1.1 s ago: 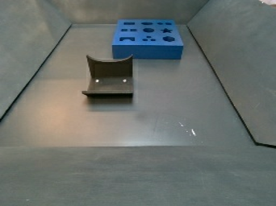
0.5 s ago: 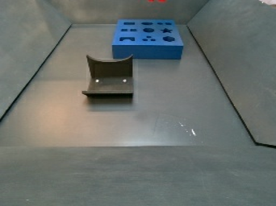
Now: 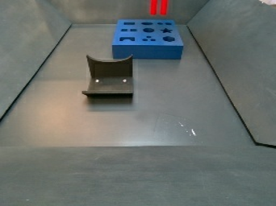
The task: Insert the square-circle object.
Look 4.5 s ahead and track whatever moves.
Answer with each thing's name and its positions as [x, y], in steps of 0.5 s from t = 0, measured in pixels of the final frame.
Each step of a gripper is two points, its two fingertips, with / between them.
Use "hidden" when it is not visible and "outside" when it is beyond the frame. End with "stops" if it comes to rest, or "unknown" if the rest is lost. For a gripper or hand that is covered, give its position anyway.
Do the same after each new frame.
red two-pronged square-circle piece: [159, 4] [164, 4] [164, 4] [164, 5] [163, 7] [163, 10] [167, 12] [169, 14] [168, 15] [166, 15]
robot gripper: outside outside outside outside outside [155, 7]/[172, 7] [160, 9]/[176, 9] [161, 13]/[178, 13] [160, 16]/[177, 16] [158, 16]/[175, 16]

